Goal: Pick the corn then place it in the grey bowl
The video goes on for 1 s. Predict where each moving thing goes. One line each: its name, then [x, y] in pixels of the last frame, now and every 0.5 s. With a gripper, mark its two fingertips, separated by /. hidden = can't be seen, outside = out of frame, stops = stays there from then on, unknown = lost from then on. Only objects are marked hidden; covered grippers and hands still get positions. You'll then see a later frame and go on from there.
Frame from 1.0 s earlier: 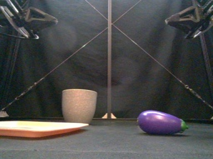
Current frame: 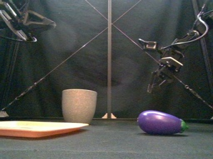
right gripper: [150, 93]/[148, 91] [147, 109]/[144, 107] [144, 120]/[140, 117]

